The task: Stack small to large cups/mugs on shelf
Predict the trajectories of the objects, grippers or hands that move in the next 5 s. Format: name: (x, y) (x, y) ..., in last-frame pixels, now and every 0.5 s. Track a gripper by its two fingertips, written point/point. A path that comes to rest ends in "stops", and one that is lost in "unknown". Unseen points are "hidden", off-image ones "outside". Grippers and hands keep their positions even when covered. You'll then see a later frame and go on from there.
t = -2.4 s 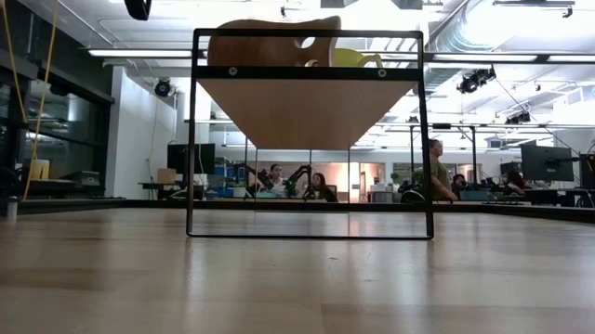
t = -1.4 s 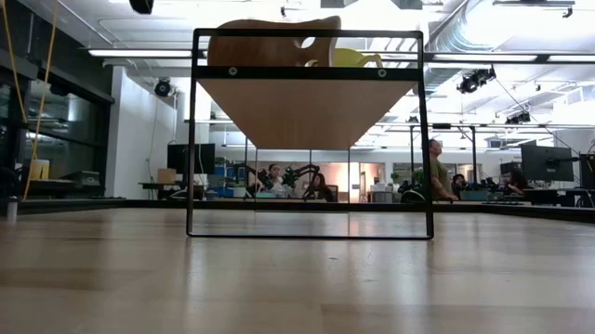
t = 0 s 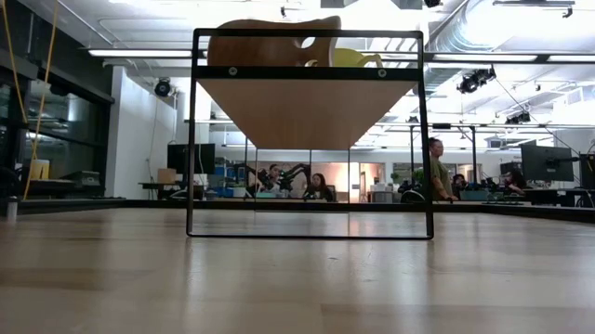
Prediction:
clear plastic cup: hidden hidden hidden (378, 34) (377, 35) (368, 37) stops
robot's right gripper: outside (409, 16)/(409, 16) (399, 50)/(399, 50) (390, 49)/(390, 49) (388, 49)/(388, 49) (382, 54)/(382, 54) (381, 54)/(381, 54) (379, 49)/(382, 54) (353, 37)/(357, 44) outside outside

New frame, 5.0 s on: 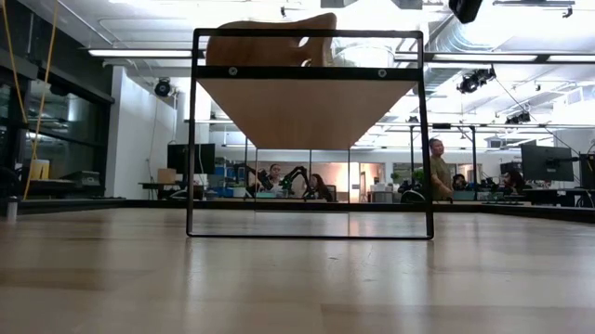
robot's left gripper: outside outside outside outside outside outside (158, 3)/(158, 3) (149, 36)/(149, 36) (148, 68)/(148, 68) stops
robot's right gripper: outside outside outside outside outside outside outside outside outside outside (466, 19)/(466, 19)

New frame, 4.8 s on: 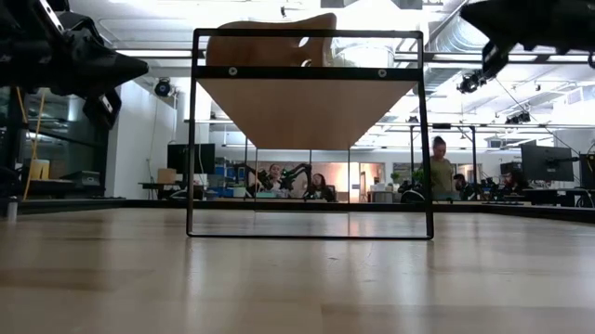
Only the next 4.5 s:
robot's right gripper: (455, 9)/(455, 9) (461, 57)/(461, 57) (458, 91)/(458, 91) (459, 83)/(459, 83) stops

